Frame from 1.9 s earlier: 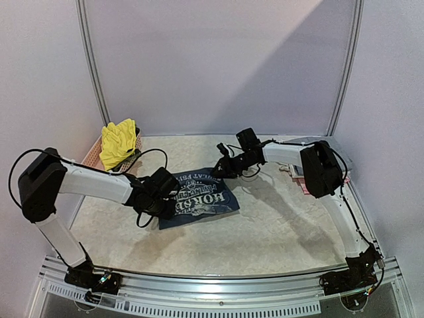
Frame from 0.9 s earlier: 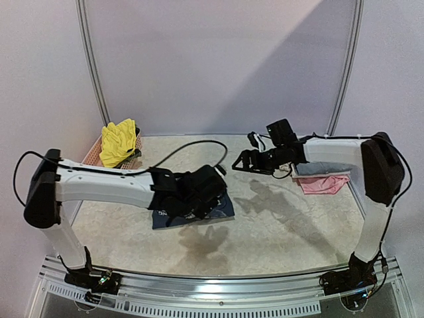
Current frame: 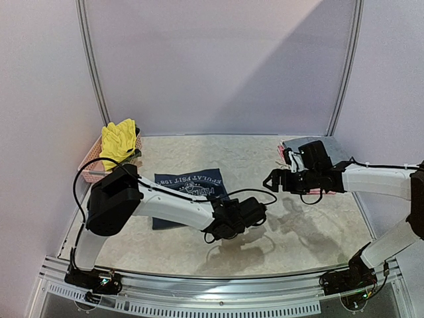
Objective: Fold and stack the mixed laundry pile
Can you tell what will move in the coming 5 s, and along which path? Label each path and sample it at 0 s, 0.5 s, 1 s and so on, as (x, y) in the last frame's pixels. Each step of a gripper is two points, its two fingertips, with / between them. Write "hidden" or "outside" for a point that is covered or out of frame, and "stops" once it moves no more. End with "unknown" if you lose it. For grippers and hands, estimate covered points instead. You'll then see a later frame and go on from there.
navy printed T-shirt: (192, 198) (187, 197) (188, 199) (189, 201) (191, 203) (193, 205) (195, 208) (200, 211) (217, 211) (242, 199) (269, 182)
robot's left gripper: (230, 204)/(234, 219) (222, 216)/(222, 216) (216, 215)/(216, 215) (212, 207)/(212, 207) (211, 204)/(211, 204) (214, 203)/(214, 203) (219, 206)/(226, 216) (205, 213)/(223, 238) (156, 204)/(179, 225) (130, 204)/(155, 220) (132, 205)/(157, 223)
robot's right gripper: (264, 183)/(284, 187) (264, 188)/(283, 194) (244, 186)/(258, 197) (221, 188)/(233, 202) (212, 192)/(223, 206) (210, 192)/(218, 204) (213, 197)/(216, 202) (218, 203)/(218, 204) (234, 195)/(236, 196) (258, 179)/(259, 179) (280, 161)/(281, 160)

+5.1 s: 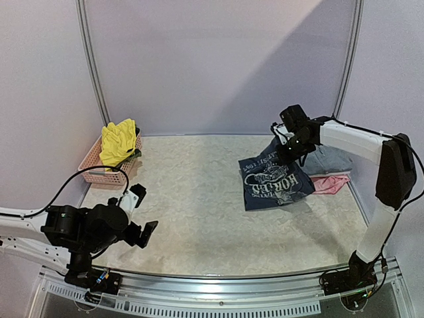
navy printed T-shirt: (274, 178) (289, 162) (300, 147) (310, 142) (313, 144) (314, 147) (316, 149) (317, 152) stops
robot's left gripper: (132, 206)/(157, 224) (136, 209)/(160, 227) (137, 209)/(161, 227) (137, 209)/(162, 228) (138, 210)/(162, 229) (138, 210)/(162, 229) (139, 211)/(163, 230) (139, 211)/(163, 230) (139, 211)/(163, 230) (139, 210)/(163, 229) (146, 201)/(172, 220)
robot's right gripper: (282, 158)/(284, 157) (294, 141)/(295, 140) (305, 123)/(306, 122) (320, 116)/(322, 115) (320, 121)/(322, 120) (327, 128)/(328, 127) (329, 131)/(331, 130) (326, 133)/(343, 127) (323, 101)/(343, 102) (297, 109)/(317, 115) (285, 128)/(304, 131)

